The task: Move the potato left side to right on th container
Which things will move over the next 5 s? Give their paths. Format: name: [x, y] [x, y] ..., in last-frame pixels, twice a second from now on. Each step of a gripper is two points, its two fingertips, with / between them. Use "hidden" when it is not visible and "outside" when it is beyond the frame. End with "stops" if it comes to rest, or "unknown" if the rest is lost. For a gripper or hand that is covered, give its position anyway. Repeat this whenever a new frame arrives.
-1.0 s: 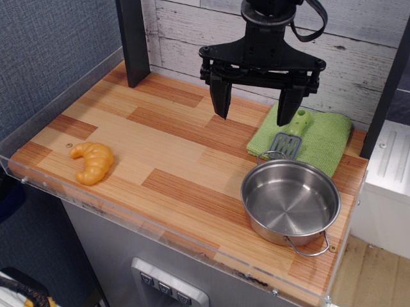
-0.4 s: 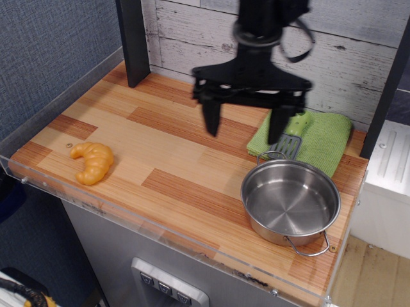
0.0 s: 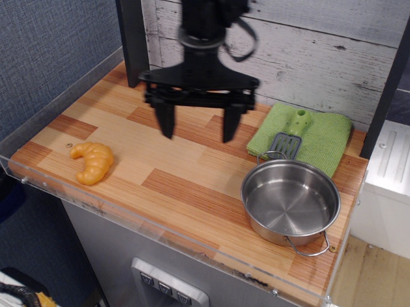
orange toy croissant: [94, 162] [94, 162] [94, 162] [94, 162] [94, 162] [95, 160] [95, 159] [98, 154] [113, 130] [173, 120] [247, 118]
black robot gripper: [169, 138]/[227, 143] [132, 140]/[187, 136] [101, 152]/[153, 146] [85, 167]/[136, 160] [77, 175]/[124, 169] [79, 174]/[121, 168] [81, 172]/[118, 168] [84, 167]/[121, 163] [98, 145]/[139, 141] [156, 133]/[199, 133] [227, 130]/[273, 133]

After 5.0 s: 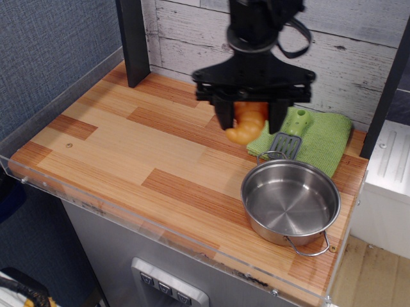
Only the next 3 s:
orange toy croissant: [247, 118] [274, 150] [293, 187] [302, 197] [299, 212] [290, 213] [281, 211]
black robot gripper: [227, 130]/[273, 133] [253, 160]/[299, 166] [273, 194]/[318, 202] [284, 204]/[327, 212] [279, 219]/[322, 228] [270, 218]/[319, 225] [262, 216]/[320, 219]

